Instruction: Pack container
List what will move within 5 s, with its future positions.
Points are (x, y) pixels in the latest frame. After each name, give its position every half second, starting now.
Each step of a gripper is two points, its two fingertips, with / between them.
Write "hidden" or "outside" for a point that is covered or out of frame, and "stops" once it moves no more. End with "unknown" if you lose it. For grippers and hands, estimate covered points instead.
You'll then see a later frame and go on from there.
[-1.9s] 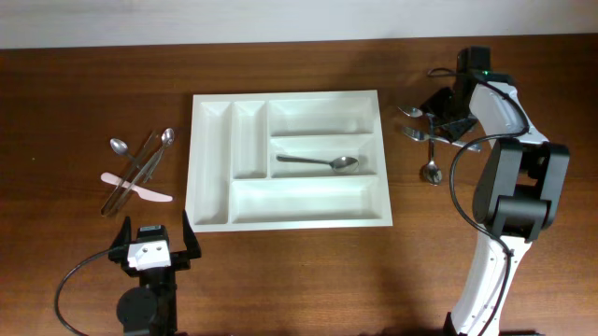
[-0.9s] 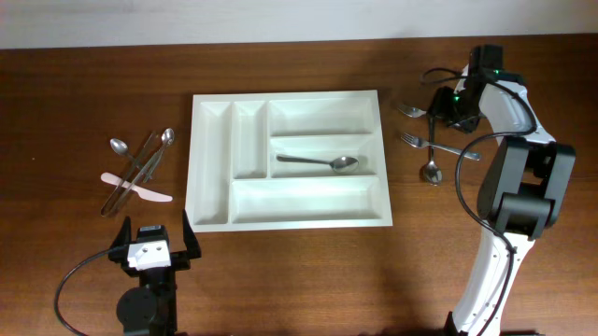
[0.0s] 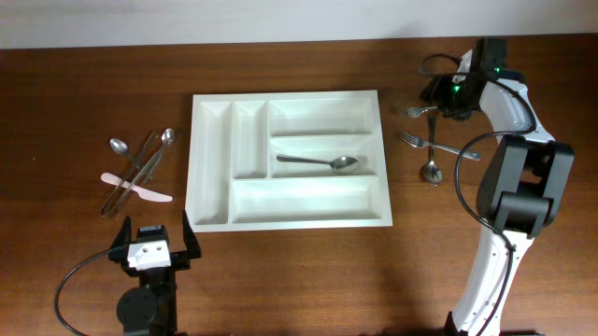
robot's right gripper: (422, 93)/(440, 105) (401, 81)/(418, 94) (404, 97)/(425, 106) (412, 97)/(434, 109) (406, 89)/(421, 107) (409, 91)/(420, 112) (410, 100)/(421, 120) (420, 101)/(429, 122) (418, 99)/(425, 115) (419, 105)/(423, 113) (414, 105)/(419, 119)

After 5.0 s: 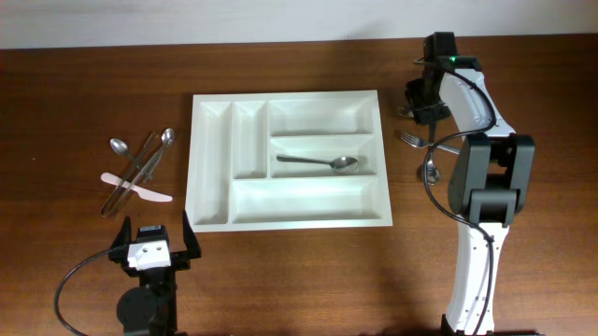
metal fork: (434, 108) (432, 108) (431, 108) (427, 108) (427, 108) (427, 108) hidden (368, 82) stops
robot's right gripper: (414, 106)/(419, 119) (411, 104)/(416, 120) (400, 100)/(407, 119) (393, 104)/(399, 117) (394, 107)/(398, 115) (396, 110)/(399, 115) (401, 116)/(406, 120) (410, 124)/(410, 124) (410, 111)/(421, 117) (403, 81)/(430, 91) (377, 70)/(408, 80)

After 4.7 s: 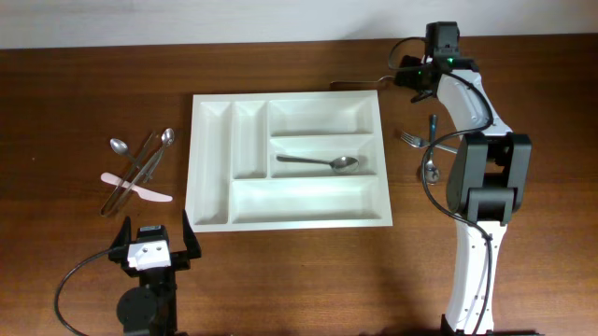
metal fork: (368, 82) (368, 82) (368, 82) (375, 87) (382, 90) (387, 92) (403, 94) (419, 99) (424, 105) (427, 102) (431, 89)
robot's right gripper: (401, 74)/(431, 83) (361, 76)/(390, 87) (377, 73)/(404, 86) (390, 82)/(407, 94) (390, 88)/(408, 102) (396, 93)/(402, 98) (406, 89)/(411, 94) (437, 95)/(438, 96) (437, 96)/(437, 96) (438, 91)/(439, 91) (441, 84)/(441, 84)

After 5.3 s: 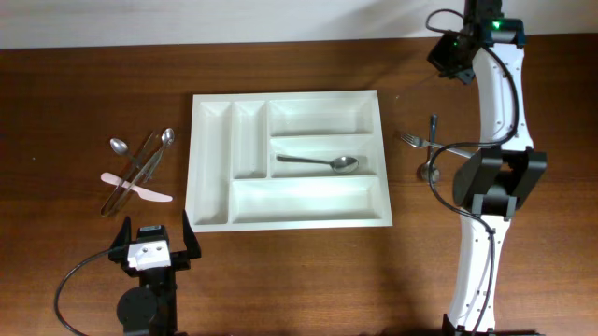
metal fork: (430, 80) (376, 89) (334, 100) (323, 106) (323, 121) (325, 131) stops
robot's right gripper: (437, 65)/(437, 65) (382, 79)/(382, 79) (345, 93)/(345, 93) (339, 101)/(339, 101) (331, 107)/(340, 116) (324, 102)/(345, 114) (380, 103)/(418, 105) (417, 102)/(457, 105) (426, 103)/(465, 106) (437, 106)/(477, 109) (451, 113)/(494, 120)

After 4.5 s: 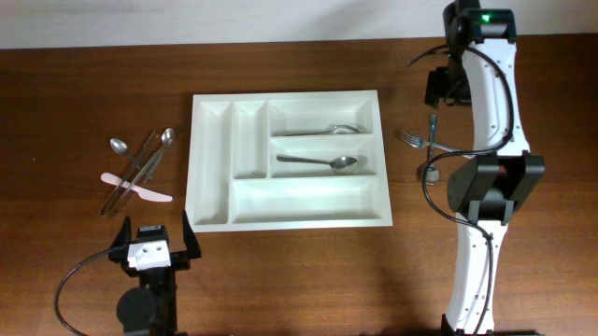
robot's right gripper: (438, 106)/(478, 109) (452, 116)/(495, 123) (426, 142)/(465, 147) (446, 136)/(473, 150) (440, 119)/(452, 153) (427, 130)/(430, 158) (440, 134)/(441, 156) (438, 140)/(438, 156) (434, 145)/(434, 149) (433, 149)/(433, 150) (438, 147)/(438, 148)

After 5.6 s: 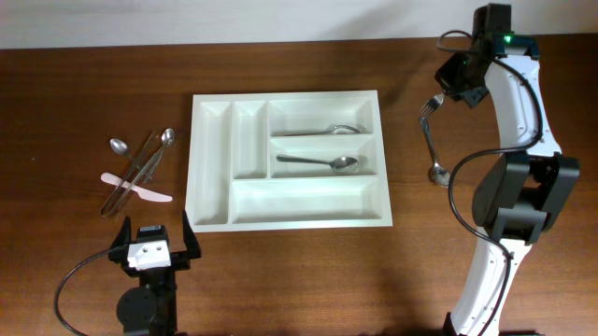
metal fork: (451, 90) (407, 87) (364, 85) (331, 95) (325, 118) (324, 125) stops
robot's right gripper: (445, 89)/(445, 89) (392, 82)/(392, 82) (361, 86)/(361, 86) (321, 95)/(321, 96) (320, 106)/(322, 111) (317, 100)/(326, 111) (417, 110)/(437, 115) (438, 127)/(457, 128) (424, 145)/(441, 144) (423, 153)/(439, 152) (437, 150)/(452, 150)

